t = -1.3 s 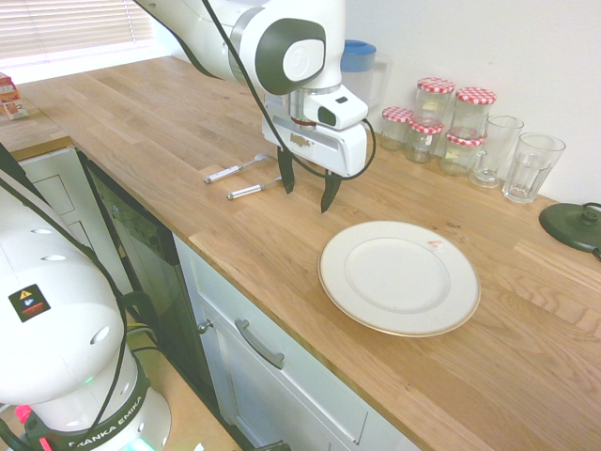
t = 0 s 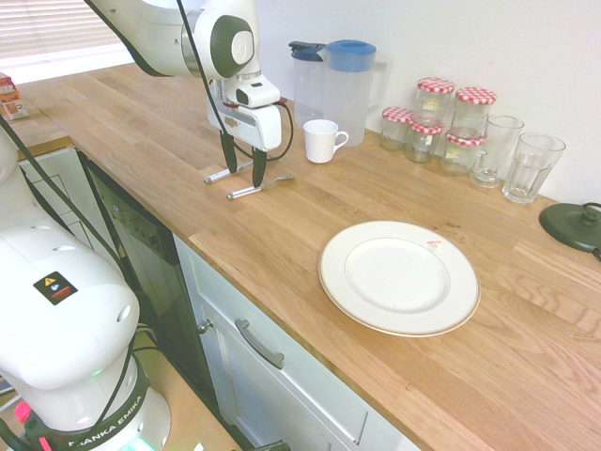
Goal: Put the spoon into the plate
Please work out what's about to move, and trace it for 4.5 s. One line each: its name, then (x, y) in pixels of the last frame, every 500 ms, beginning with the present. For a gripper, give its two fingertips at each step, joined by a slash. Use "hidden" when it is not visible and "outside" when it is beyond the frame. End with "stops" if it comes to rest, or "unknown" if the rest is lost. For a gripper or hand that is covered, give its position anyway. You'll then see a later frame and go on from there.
white-handled spoon: (260, 187) (260, 187) (259, 186) (257, 183) (273, 172) (317, 154) (366, 216) (400, 259) (404, 264) (406, 263)
robot gripper: (233, 174)/(256, 188) (234, 182)/(253, 195) (235, 187)/(249, 198) (235, 187)/(244, 194) (252, 178)/(258, 183) (296, 162)/(304, 167) (346, 228)/(354, 234) (381, 274)/(389, 280) (386, 277)/(394, 284) (388, 272)/(399, 280)

